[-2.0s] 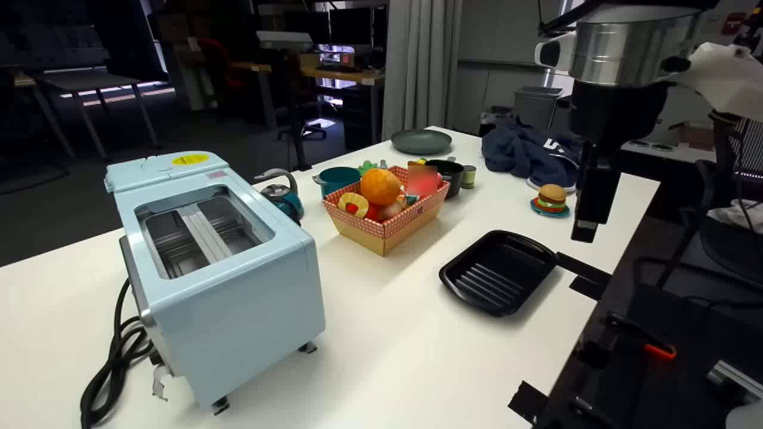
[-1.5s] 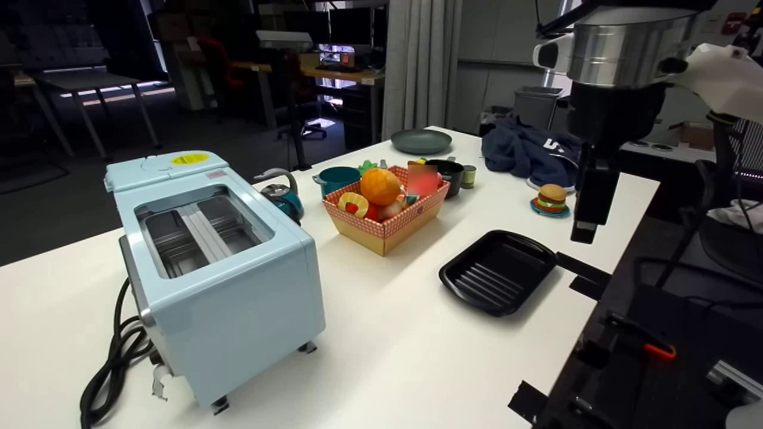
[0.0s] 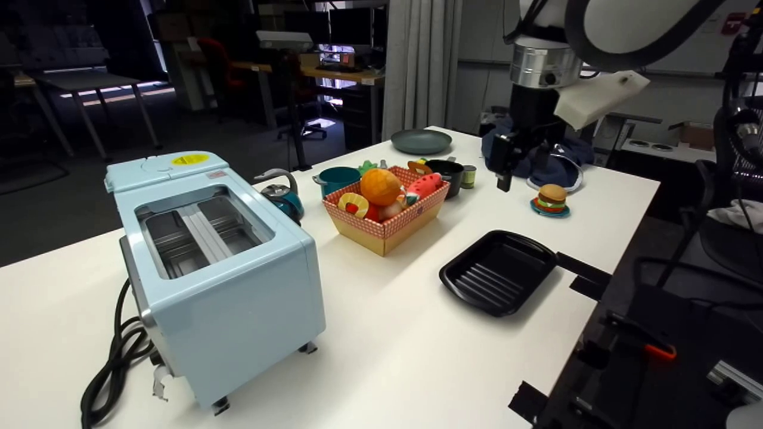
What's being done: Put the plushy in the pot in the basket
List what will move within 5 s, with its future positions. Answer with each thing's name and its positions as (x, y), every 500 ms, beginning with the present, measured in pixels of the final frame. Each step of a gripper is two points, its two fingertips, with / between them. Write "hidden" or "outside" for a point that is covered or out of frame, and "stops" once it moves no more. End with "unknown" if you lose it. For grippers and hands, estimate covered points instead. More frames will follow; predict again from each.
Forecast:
gripper: (538, 168)/(505, 187) (522, 154)/(489, 168) (519, 155)/(486, 169) (511, 152)/(476, 162) (486, 149)/(452, 151) (461, 153)/(430, 151) (451, 169)/(422, 167) (451, 165)/(421, 161) (455, 156)/(425, 151) (472, 171)/(441, 167) (463, 172)/(432, 169)

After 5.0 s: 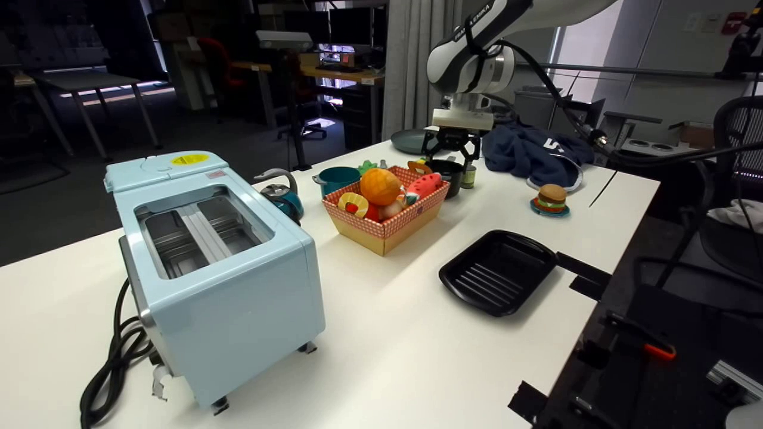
green plush toy: hidden hidden hidden hidden hidden hidden hidden hidden hidden (414, 133) (396, 143)
gripper: (463, 172)/(432, 169) (466, 169)/(435, 166) (467, 155)/(437, 153) (469, 160)/(439, 160) (460, 166)/(430, 166) (458, 171)/(429, 171) (457, 176)/(431, 176) (448, 178)/(439, 178) (437, 158)/(432, 158) (417, 130)/(412, 130) (395, 139)/(391, 139)

